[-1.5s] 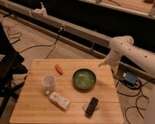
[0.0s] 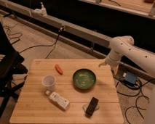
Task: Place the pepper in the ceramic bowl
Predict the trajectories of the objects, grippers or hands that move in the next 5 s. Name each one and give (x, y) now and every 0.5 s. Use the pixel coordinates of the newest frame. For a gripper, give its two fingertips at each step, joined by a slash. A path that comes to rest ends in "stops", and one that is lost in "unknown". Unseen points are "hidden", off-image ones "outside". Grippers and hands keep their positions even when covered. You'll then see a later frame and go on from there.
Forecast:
robot's right gripper: (101, 67)/(117, 74) (101, 67)/(116, 74) (102, 66)/(117, 72) (88, 58)/(102, 63) (77, 59)/(91, 62) (78, 58)/(92, 61) (73, 58)/(87, 57) (62, 62)/(76, 62) (54, 64)/(68, 64) (56, 64)/(69, 64) (54, 66)/(68, 65)

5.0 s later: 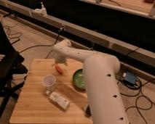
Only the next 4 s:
red pepper: (59, 69) (59, 69) (60, 70) (60, 70) (63, 66) (71, 66) (78, 72) (80, 78) (82, 81)
robot's right gripper: (54, 66)/(68, 65) (53, 68)/(66, 68) (57, 70)/(64, 70) (61, 70)/(62, 70) (63, 63)/(64, 64) (71, 64)/(72, 64) (78, 70)/(81, 71) (77, 74)/(88, 79) (78, 75)/(90, 83)

